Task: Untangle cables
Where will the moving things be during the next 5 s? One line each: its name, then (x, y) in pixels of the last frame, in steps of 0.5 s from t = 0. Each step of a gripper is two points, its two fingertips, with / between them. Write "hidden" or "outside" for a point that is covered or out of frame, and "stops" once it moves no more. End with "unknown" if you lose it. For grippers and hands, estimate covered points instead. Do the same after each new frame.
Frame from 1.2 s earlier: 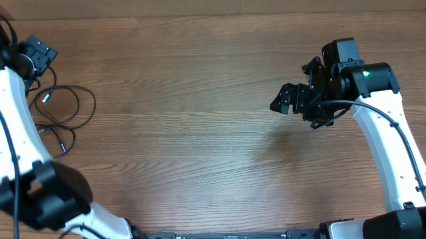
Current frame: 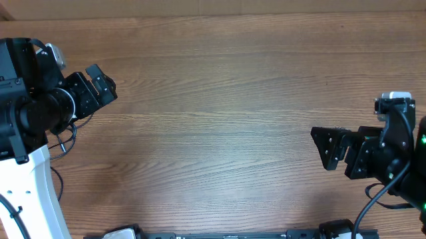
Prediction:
robot's left gripper: (77, 107)/(113, 84) (77, 108)/(112, 84) (77, 108)/(112, 84) (77, 108)/(112, 84) (77, 108)/(112, 84) (77, 108)/(112, 84) (74, 108)/(110, 85) (81, 71)/(127, 66) (121, 110)/(159, 116) (129, 134)/(165, 141) (129, 138)/(164, 144)
robot's right gripper: (315, 131)/(356, 130) (321, 96)/(365, 94) (315, 108)/(352, 104) (306, 131)/(341, 129) (304, 135)/(338, 133) stops

